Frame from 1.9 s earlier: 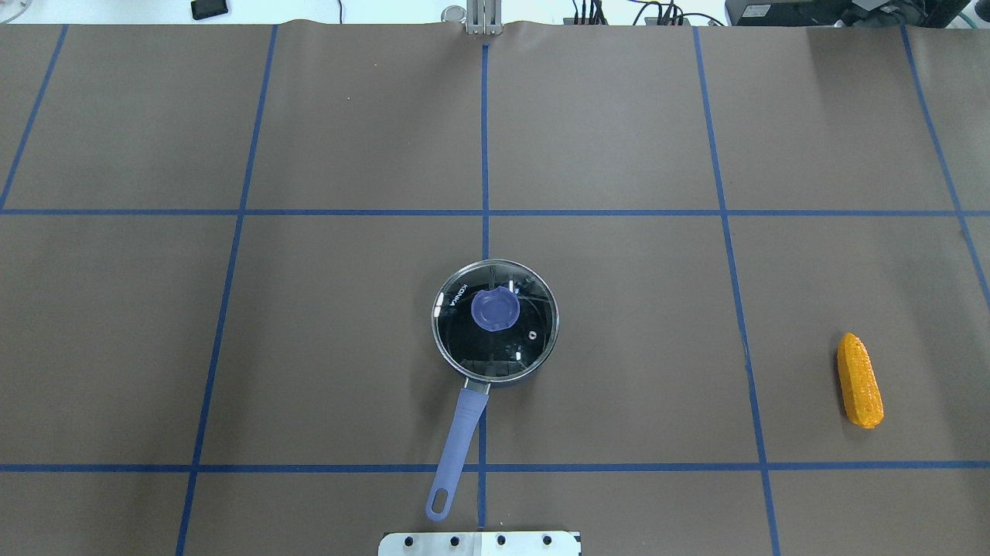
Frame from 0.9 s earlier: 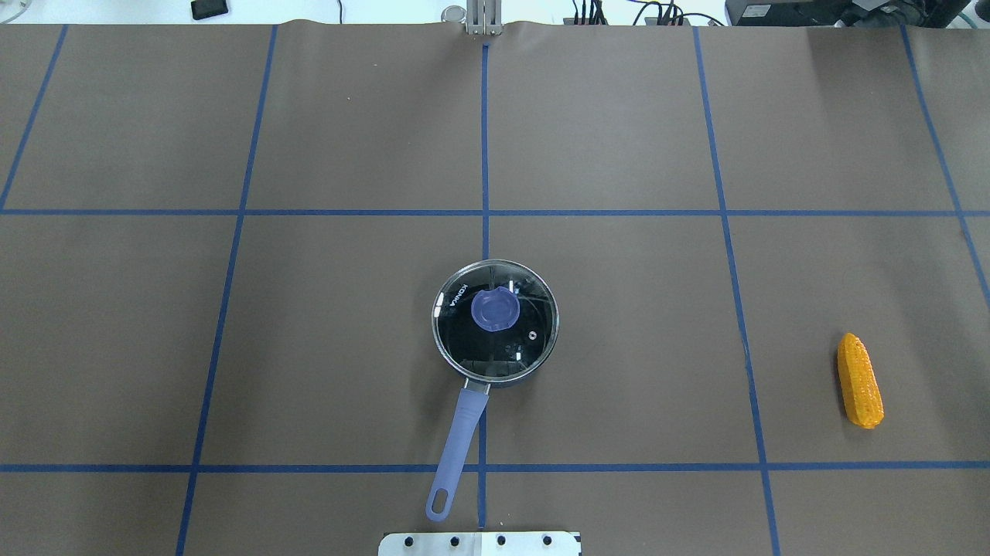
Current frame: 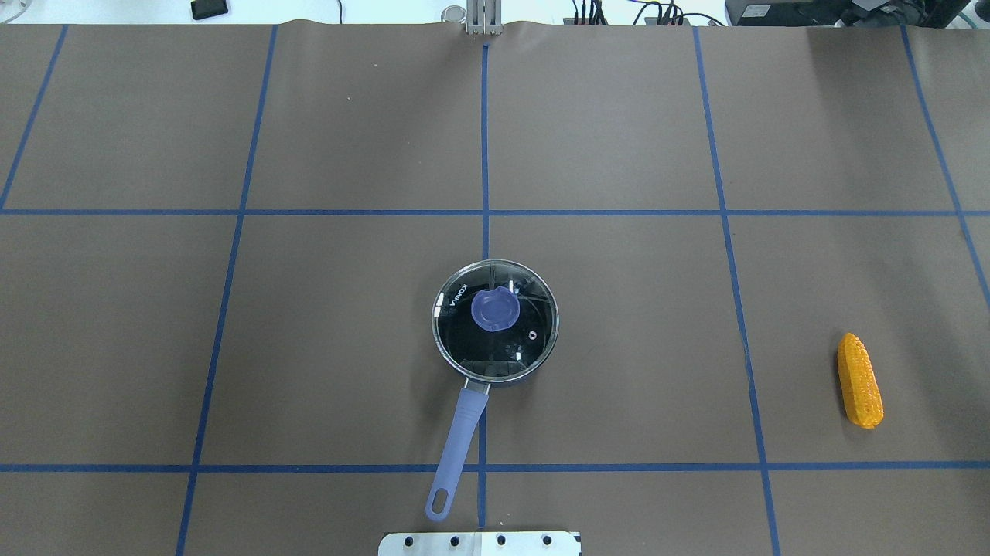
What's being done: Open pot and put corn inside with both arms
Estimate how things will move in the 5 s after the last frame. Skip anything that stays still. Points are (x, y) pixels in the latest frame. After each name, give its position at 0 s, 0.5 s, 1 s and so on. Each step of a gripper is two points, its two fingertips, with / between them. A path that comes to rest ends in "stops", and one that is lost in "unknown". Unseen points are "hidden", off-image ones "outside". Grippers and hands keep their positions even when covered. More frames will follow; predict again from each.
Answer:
glass lid with blue knob: (495, 320) (495, 320) (495, 320) (495, 320) (495, 320) (495, 320) (495, 320) (494, 319) (457, 302) (356, 297) (223, 297)
robot's left gripper: outside (1, 154)/(68, 159) (238, 214)/(308, 213) (393, 264)/(462, 252) (460, 285)/(524, 269) (472, 316)/(536, 303) (468, 319)/(525, 308) (474, 317)/(521, 308) (464, 302)/(512, 294) (310, 258)/(359, 263) (135, 251)/(176, 267)

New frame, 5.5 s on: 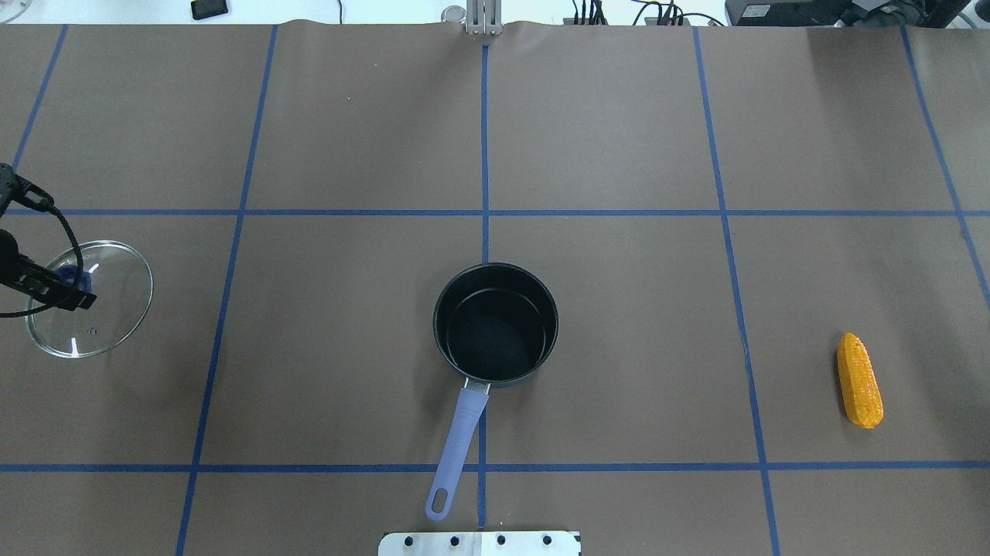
yellow corn cob: (860, 380) (860, 380) (860, 380) (860, 380) (860, 380) (860, 380) (860, 380) (860, 380) (860, 380) (859, 375) (838, 341)
robot's left gripper: (57, 282)/(90, 302) (58, 289)/(90, 308) (61, 292)/(93, 310) (61, 280)/(106, 307) outside/(9, 242) outside outside stops
robot's right gripper: outside outside outside outside outside outside (933, 245)/outside (869, 322)/(932, 320) (829, 375)/(888, 372) (835, 386)/(868, 383) (826, 367)/(851, 365)

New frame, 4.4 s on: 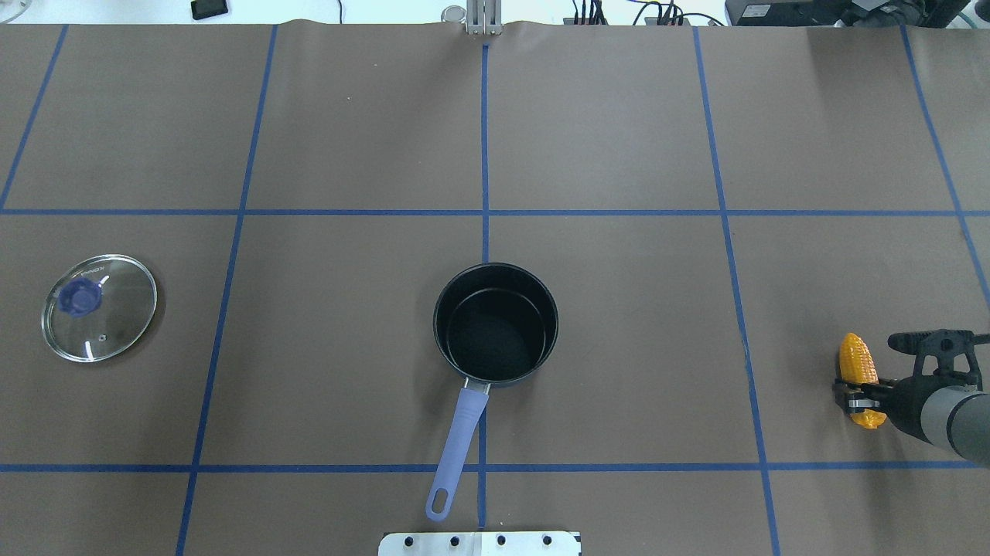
yellow corn cob: (862, 380) (841, 345) (809, 310) (690, 265) (567, 266) (503, 314) (489, 331) (485, 331) stops
robot's right gripper: (833, 386)/(871, 383) (828, 372)/(853, 370) (787, 312)/(811, 311) (674, 249)/(700, 250) (544, 268)/(572, 270) (474, 314)/(513, 315) (468, 290)/(532, 290) (572, 180)/(635, 171) (787, 130)/(845, 111) outside outside

